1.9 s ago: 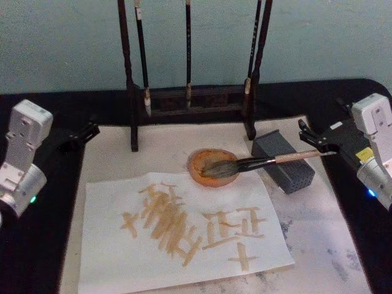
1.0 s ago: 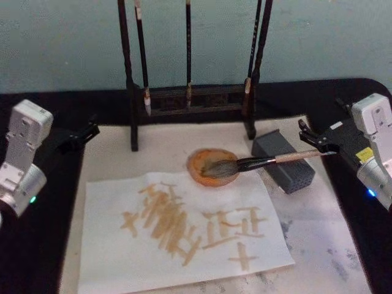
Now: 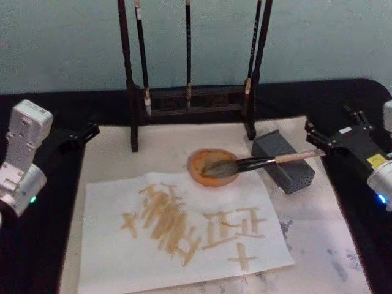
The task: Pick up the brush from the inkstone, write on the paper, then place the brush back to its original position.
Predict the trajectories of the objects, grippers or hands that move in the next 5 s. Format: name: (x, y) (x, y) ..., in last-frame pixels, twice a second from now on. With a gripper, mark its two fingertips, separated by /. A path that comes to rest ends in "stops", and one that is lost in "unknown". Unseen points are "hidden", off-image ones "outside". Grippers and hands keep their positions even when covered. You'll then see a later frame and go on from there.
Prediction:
robot's right gripper: (309, 127)/(344, 112) (323, 135)/(358, 126) (331, 151)/(365, 144) (330, 155)/(355, 156) (323, 152)/(343, 157) (314, 151)/(331, 156) (310, 151)/(327, 158) (308, 150)/(322, 158) (302, 149)/(315, 158) (299, 149)/(312, 157) (301, 150)/(309, 155)

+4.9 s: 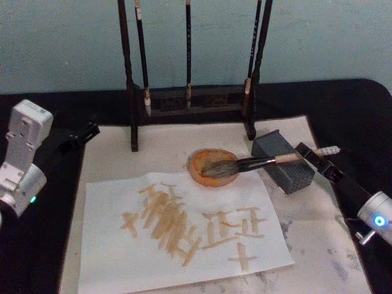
large calligraphy brush: (267, 162) (268, 162) (268, 161) (267, 156) (244, 161) (221, 165) (205, 171) (203, 178) (227, 174) (244, 168) (232, 173)
robot's right gripper: (301, 149)/(310, 155) (305, 151)/(308, 154) (305, 149)/(308, 151) (302, 140)/(305, 141) (280, 127)/(283, 126) (248, 129)/(252, 126) (212, 156)/(216, 149) (214, 159)/(218, 153) (241, 155)/(245, 148) (266, 150)/(271, 144) (240, 152)/(244, 145)

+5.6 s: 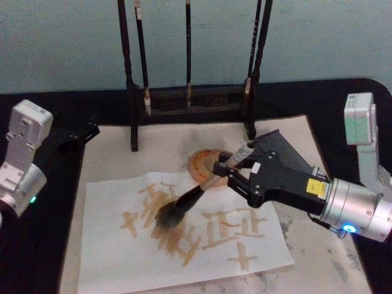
large calligraphy brush: (202, 188) (214, 190) (227, 191) (246, 188) (246, 169) (215, 184) (217, 188) (228, 186) (239, 185) (245, 163) (251, 137)
robot's right gripper: (217, 168)/(221, 162) (226, 175)/(230, 169) (246, 172)/(249, 167) (268, 168)/(272, 163) (273, 148)/(277, 143) (233, 161)/(236, 156) (224, 180)/(228, 175) (242, 175)/(245, 170) (260, 166)/(264, 162) (274, 128)/(277, 126) (277, 112)/(280, 111)

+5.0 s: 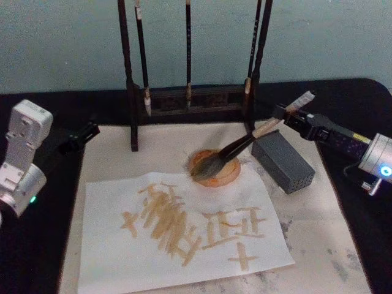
large calligraphy brush: (251, 137) (251, 132) (252, 127) (254, 126) (255, 128) (257, 131) (258, 135) (260, 136) stops
robot's right gripper: (277, 112)/(280, 111) (276, 109)/(279, 108) (279, 103)/(281, 102) (280, 102)/(282, 102) (282, 106)/(284, 107) (285, 111)/(287, 111) (287, 113)/(289, 114) (290, 118)/(292, 118) (290, 118)/(292, 119) (286, 116)/(293, 119) (287, 117)/(301, 119)

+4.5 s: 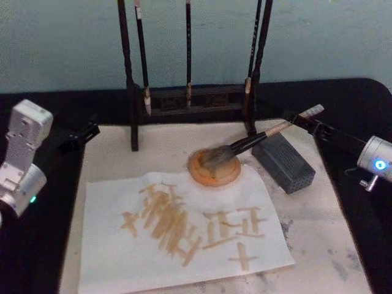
large calligraphy brush: (260, 137) (260, 139) (260, 142) (257, 146) stops
robot's right gripper: (286, 116)/(293, 119) (287, 117)/(301, 119) (293, 120)/(309, 121) (299, 124)/(316, 125) (305, 124)/(323, 124) (315, 122)/(338, 118) (318, 118)/(346, 107) (307, 117)/(339, 96) (286, 127)/(318, 98) (263, 150)/(293, 118) (255, 166)/(283, 133)

